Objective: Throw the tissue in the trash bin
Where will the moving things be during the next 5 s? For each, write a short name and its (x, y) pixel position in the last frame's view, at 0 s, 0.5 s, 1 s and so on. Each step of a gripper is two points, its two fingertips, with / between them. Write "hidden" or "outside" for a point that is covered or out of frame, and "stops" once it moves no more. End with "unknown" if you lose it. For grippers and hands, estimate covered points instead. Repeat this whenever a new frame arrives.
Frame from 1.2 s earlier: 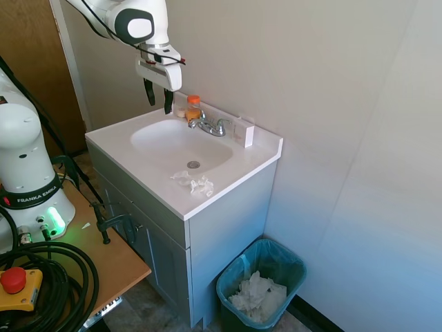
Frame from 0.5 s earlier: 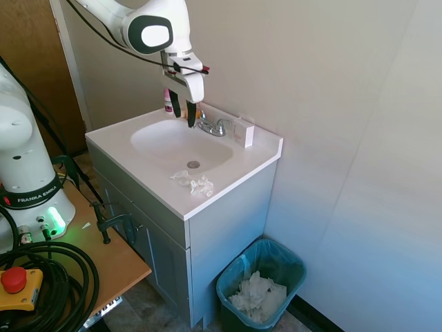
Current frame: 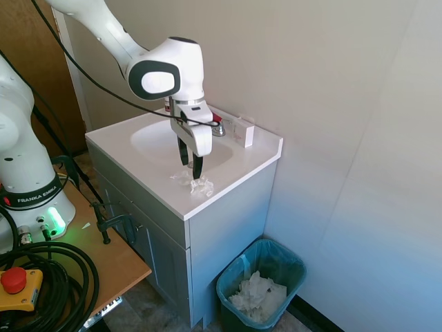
crumpled white tissue: (195, 183) (195, 183) (195, 184) (196, 183) (198, 181) (213, 183) (254, 193) (271, 207) (265, 234) (260, 277) (262, 290)
white gripper with black fingers: (186, 165)/(196, 178) (192, 174)/(203, 189) (193, 177)/(202, 190) (195, 178)/(201, 189) (197, 179)/(200, 185) (211, 182)/(213, 185) (251, 192)/(252, 195) (267, 206)/(268, 209) (266, 206)/(269, 212) (259, 191)/(265, 204) (251, 174)/(260, 192)

